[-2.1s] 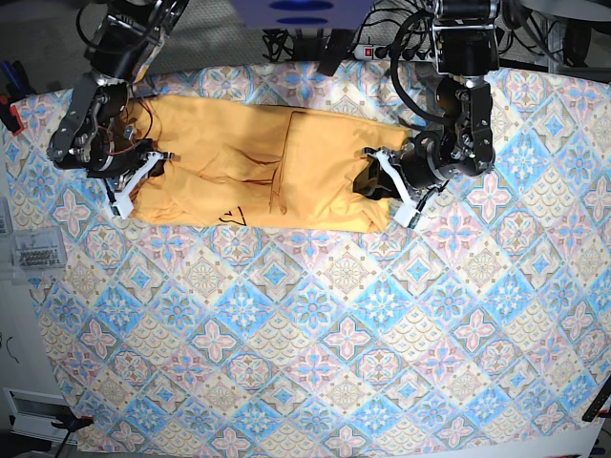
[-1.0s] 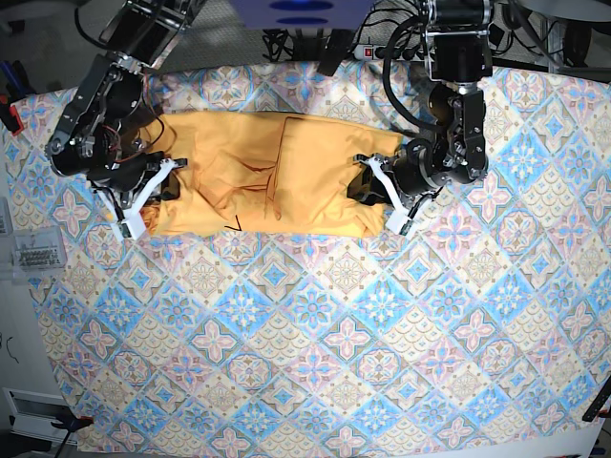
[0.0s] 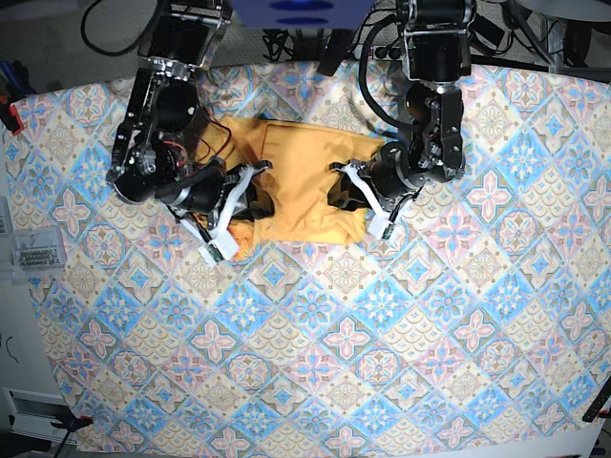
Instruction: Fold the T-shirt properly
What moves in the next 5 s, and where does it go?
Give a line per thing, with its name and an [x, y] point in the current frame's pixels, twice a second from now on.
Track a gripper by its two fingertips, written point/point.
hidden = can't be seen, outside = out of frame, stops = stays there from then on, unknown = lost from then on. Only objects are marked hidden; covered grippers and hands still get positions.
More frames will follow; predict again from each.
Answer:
yellow T-shirt: [285, 182] [284, 182] [294, 181] [301, 180] [302, 179] [302, 177] [302, 177] [296, 178] stops
robot's left gripper: [329, 189]/[321, 186] [325, 184]/[316, 180] [373, 182]/[364, 179] [385, 181]/[376, 178] [404, 182]/[394, 179] [402, 184]/[392, 181] [402, 183]/[392, 180] [397, 174]/[387, 171] [397, 180]/[387, 178] [391, 182]/[381, 180] [391, 182]/[381, 180]
robot's right gripper: [266, 197]/[264, 199] [281, 206]/[279, 208] [295, 199]/[293, 201] [313, 190]/[311, 193] [315, 183]/[313, 185] [297, 164]/[296, 167] [304, 155]/[302, 158] [283, 168]/[275, 181] [280, 160]/[272, 174] [303, 161]/[296, 177] [236, 193]/[226, 207]

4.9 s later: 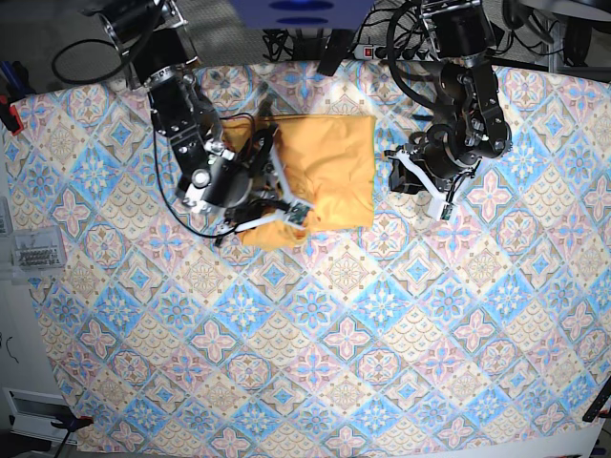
robot's left gripper: [391, 182]/[381, 180] [390, 182]/[381, 180] [390, 182]/[381, 180] [390, 185]/[381, 183] [391, 185]/[381, 183] [391, 185]/[381, 183] [389, 185]/[380, 183] [390, 185]/[380, 183] [381, 186]/[372, 184] [393, 201]/[383, 199] [394, 199]/[384, 196]
robot's right gripper: [263, 179]/[256, 195] [216, 203]/[204, 215] [221, 172]/[215, 178] [262, 165]/[256, 172] [288, 144]/[284, 152] [269, 143]/[266, 151] [222, 176]/[215, 183] [260, 162]/[255, 170] [278, 143]/[274, 151] [237, 168]/[231, 175] [295, 208]/[288, 215]

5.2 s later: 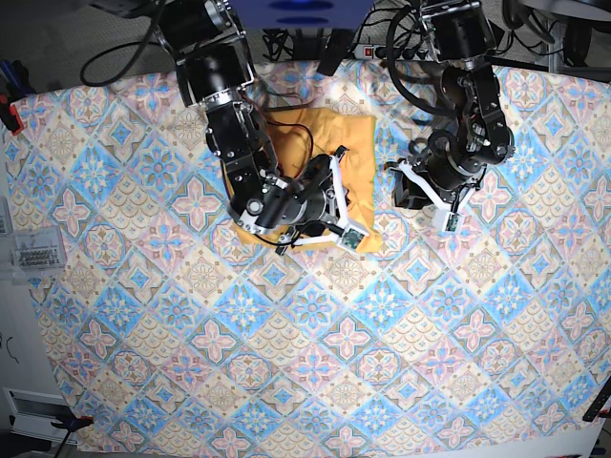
yellow T-shirt: [305, 179] [306, 178] [306, 177] [310, 173] [315, 170] [313, 168] [310, 166] [306, 164] stops
robot's left gripper: [394, 198]/[384, 196] [393, 197]/[383, 195] [391, 197]/[381, 194] [388, 188]/[378, 186] [384, 194]/[374, 192] [385, 214]/[376, 212] [363, 172]/[354, 169] [339, 169]/[329, 163] [319, 134]/[310, 127] [370, 151]/[361, 145] [380, 190]/[371, 186]
robot's right gripper: [330, 197]/[324, 205] [341, 162]/[337, 168] [285, 194]/[280, 202] [323, 206]/[317, 213] [350, 170]/[345, 177] [313, 215]/[307, 222] [307, 229]/[301, 235] [304, 219]/[298, 224] [300, 214]/[295, 219] [272, 214]/[266, 218] [235, 200]/[229, 205]

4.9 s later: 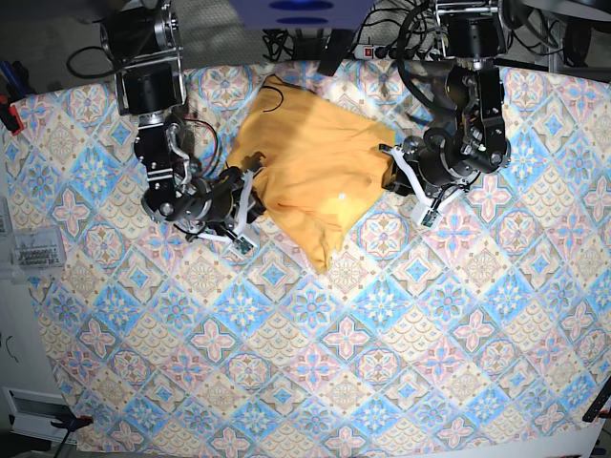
yellow T-shirt: [309, 165] [303, 167] [300, 166] [300, 166] [302, 165] [301, 163] [298, 164] [301, 165] [303, 165] [303, 167] [290, 184]
robot's left gripper: [384, 179]/[374, 175] [360, 218]/[351, 215] [375, 200]/[365, 195] [372, 147]/[363, 142] [359, 192]/[350, 189] [333, 226]/[324, 224] [332, 243]/[323, 240] [374, 219]/[364, 216] [381, 212]/[371, 210] [381, 212]/[371, 210] [389, 210]/[378, 207]
robot's right gripper: [252, 203]/[246, 208] [227, 180]/[221, 185] [215, 210]/[209, 215] [232, 209]/[226, 214] [228, 171]/[222, 176] [219, 149]/[213, 155] [200, 184]/[193, 189] [276, 167]/[271, 174] [318, 139]/[315, 147] [328, 138]/[324, 146] [304, 182]/[300, 188]

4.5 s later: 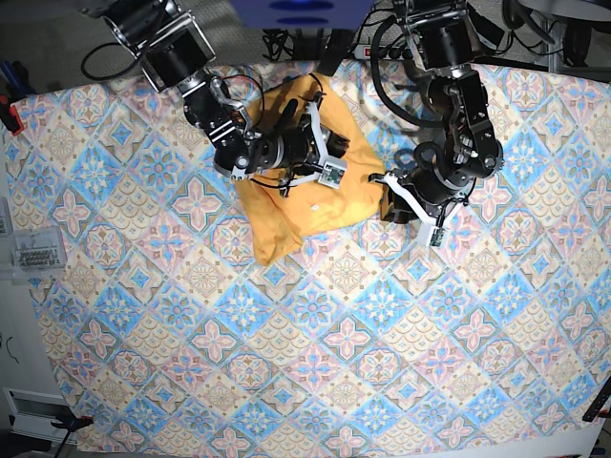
yellow T-shirt: [303, 167] [289, 185] [262, 206] [229, 223] [212, 228] [200, 230] [194, 236] [185, 243] [174, 246] stops
robot's left gripper: [381, 212]/[371, 209] [390, 211]/[380, 208] [391, 206]/[381, 203] [391, 206]/[381, 203] [391, 205]/[381, 202] [392, 206]/[381, 203] [388, 204]/[377, 201] [389, 201]/[379, 198] [388, 201]/[378, 198] [389, 193]/[379, 190] [407, 161]/[397, 158]
robot's right gripper: [328, 140]/[325, 147] [304, 183]/[300, 189] [292, 207]/[288, 212] [247, 229]/[243, 234] [224, 237]/[220, 242] [240, 228]/[235, 234] [263, 169]/[258, 176] [227, 177]/[221, 182] [202, 184]/[197, 189] [188, 183]/[182, 189] [152, 146]/[144, 150]

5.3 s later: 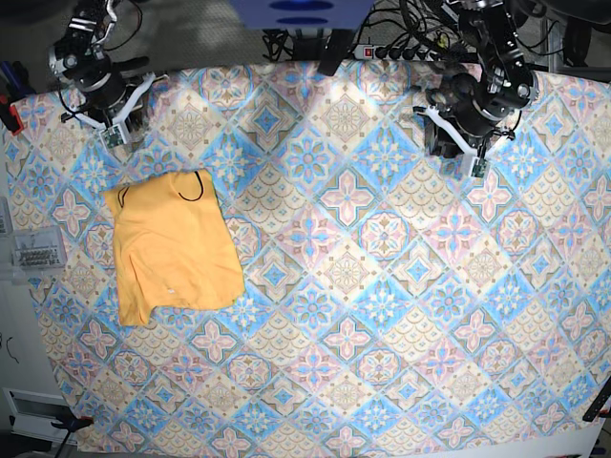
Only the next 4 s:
robot's left gripper: [431, 147]/[420, 145] [470, 111]/[459, 109] [491, 58]/[480, 56] [476, 4]/[465, 2] [441, 3]/[431, 2] outside [354, 2]/outside [378, 17]/[369, 16] [410, 24]/[400, 23]
robot's right gripper: [141, 118]/[134, 121] [131, 77]/[123, 79] [133, 20]/[125, 21] outside outside [237, 11]/[232, 9] [244, 17]/[238, 16] [256, 14]/[250, 12] [262, 16]/[257, 13]

